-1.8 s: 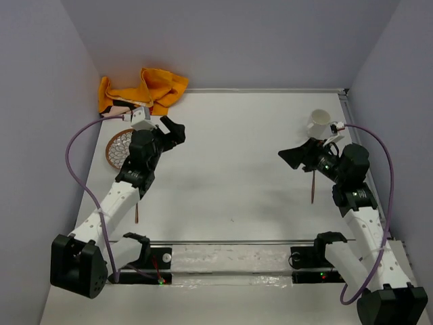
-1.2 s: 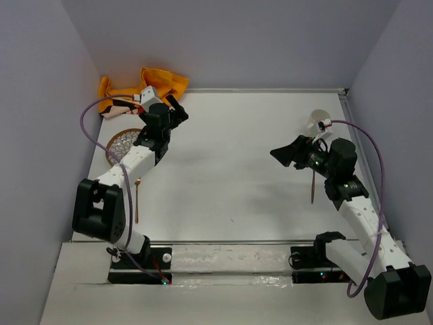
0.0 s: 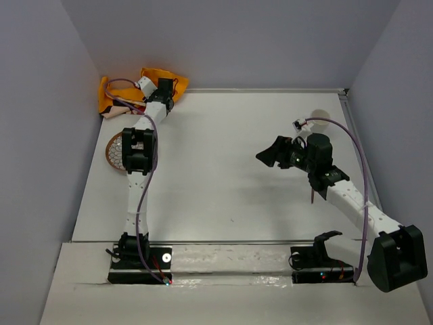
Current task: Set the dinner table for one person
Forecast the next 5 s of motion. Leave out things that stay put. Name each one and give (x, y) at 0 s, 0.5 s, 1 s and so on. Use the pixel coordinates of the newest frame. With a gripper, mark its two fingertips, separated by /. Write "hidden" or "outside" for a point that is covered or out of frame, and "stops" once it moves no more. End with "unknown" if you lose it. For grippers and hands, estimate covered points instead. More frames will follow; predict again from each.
orange Mickey Mouse placemat: (143, 93) (143, 93) (145, 94) (177, 104) (227, 122) (233, 125) (233, 125) (233, 126) (238, 131) stops
robot's left gripper: (157, 109)/(161, 105) (156, 115)/(162, 109) (162, 112)/(162, 112) (208, 117)/(208, 117) (249, 146)/(251, 146) (205, 126)/(218, 117) (172, 143)/(182, 135) (169, 138)/(179, 129) (174, 136)/(181, 131) (176, 144)/(184, 138) (182, 133)/(187, 129)
robot's right gripper: (256, 155)/(268, 155) (256, 155)/(268, 155) (256, 154)/(268, 153) (259, 150)/(272, 151) (275, 151)/(287, 153) (270, 159)/(278, 162) (257, 152)/(263, 157) (258, 150)/(258, 150) (268, 148)/(268, 148) (266, 153)/(266, 153) (266, 153)/(266, 153)

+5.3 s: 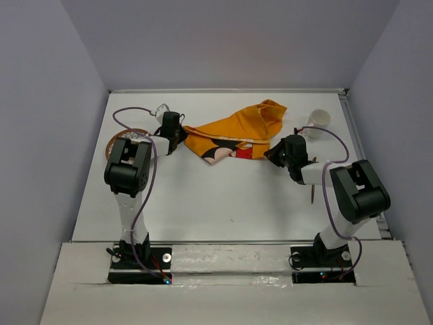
orange Mickey Mouse placemat: (239, 133) (216, 129) (232, 143) (231, 131) (219, 94) (225, 145) (224, 151) (225, 154) stops
robot's left gripper: (184, 132)/(184, 132) (145, 87)/(145, 87) (137, 97)/(137, 97) (145, 72)/(145, 72) (154, 114)/(154, 114) (164, 165)/(164, 165) (162, 176)/(163, 175) (160, 178)/(162, 176) (153, 182)/(166, 169) (127, 138)/(145, 128) (110, 139)/(135, 131)
robot's right gripper: (266, 152)/(266, 152) (295, 120)/(295, 120) (325, 110)/(325, 110) (311, 75)/(311, 75) (309, 109)/(309, 109) (295, 169)/(295, 169) (297, 178)/(297, 178) (297, 184)/(297, 184) (291, 180)/(305, 192) (292, 157)/(308, 168) (224, 148)/(242, 150)

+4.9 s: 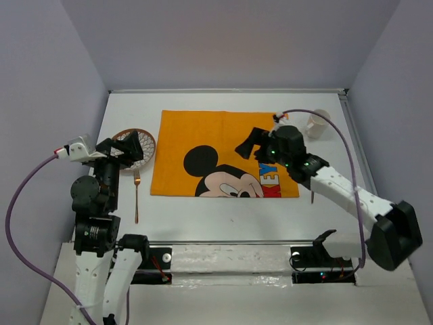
brown-rimmed patterned plate: (131, 150) (131, 150) (131, 150) (131, 150) (131, 150) (130, 150) (137, 145) (189, 123) (228, 143) (226, 151) (227, 154)
robot's left gripper: (110, 137)/(135, 130) (108, 147)/(133, 139) (110, 146)/(135, 138) (111, 146)/(136, 138) (112, 146)/(137, 138) (113, 145)/(137, 138) (111, 146)/(136, 138) (107, 147)/(132, 139) (111, 147)/(136, 140) stops
robot's right gripper: (236, 148)/(253, 151) (177, 146)/(190, 147) (151, 142)/(160, 144) (149, 150)/(155, 152) (149, 154)/(151, 155) (150, 157)/(150, 157) (153, 153)/(153, 154) (205, 128)/(205, 129) (247, 148)/(247, 148) (245, 157)/(245, 157) (240, 153)/(247, 158)

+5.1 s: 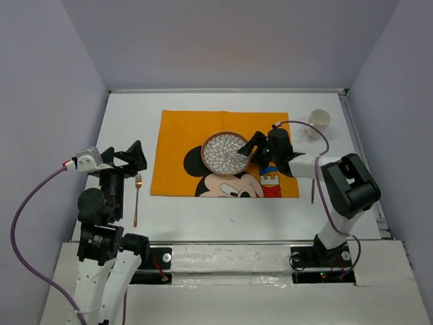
white mug: (318, 124) (318, 124) (318, 124) (318, 124) (317, 124) (311, 123) (290, 114) (279, 116) stops
robot's left gripper: (113, 146)/(138, 140) (111, 147)/(136, 141) (113, 148)/(138, 143) (116, 148)/(142, 145) (117, 148)/(142, 145) (118, 148)/(143, 144) (118, 148)/(143, 144) (118, 148)/(143, 144) (118, 148)/(143, 144) (117, 151)/(142, 150) (112, 155)/(137, 155)
robot's right gripper: (238, 151)/(249, 159) (256, 150)/(273, 158) (327, 120)/(342, 132) (327, 121)/(338, 130) (328, 123)/(330, 124) (328, 121)/(328, 121) (298, 109)/(298, 109) (291, 111)/(291, 111) (284, 107)/(295, 111) (310, 144)/(319, 149) (314, 187)/(320, 192)

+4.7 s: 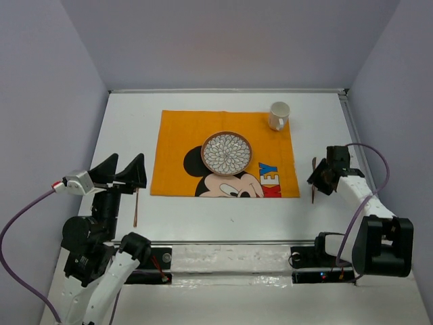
copper knife: (313, 179) (318, 181) (307, 158) (290, 152) (274, 154) (260, 156) stops
robot's left gripper: (116, 153)/(141, 152) (113, 156)/(137, 156) (114, 155)/(139, 155) (123, 150)/(148, 147) (130, 149)/(155, 144) (134, 152)/(158, 146) (138, 157)/(162, 150) (133, 186)/(156, 176) (126, 197)/(135, 191) (132, 201)/(140, 197) (138, 196)/(138, 196)
robot's right gripper: (311, 182)/(319, 188) (313, 186)/(317, 189) (311, 174)/(311, 174) (271, 159)/(271, 159) (262, 161)/(262, 161) (262, 163)/(262, 163) (254, 158)/(272, 160) (254, 152)/(273, 154) stops

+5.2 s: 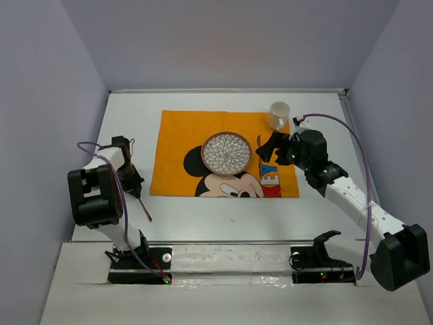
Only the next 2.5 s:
copper fork: (138, 196) (158, 159) (183, 142) (185, 146) (182, 153) (183, 154)
robot's left gripper: (138, 196)/(138, 196) (157, 156)/(157, 156) (184, 140)/(184, 140) (185, 144)/(185, 144) (183, 152)/(183, 152) (168, 138)/(189, 138)
robot's right gripper: (256, 150)/(274, 151) (257, 151)/(275, 152) (266, 145)/(284, 147) (267, 148)/(285, 150) (267, 149)/(285, 150) (271, 145)/(290, 146)

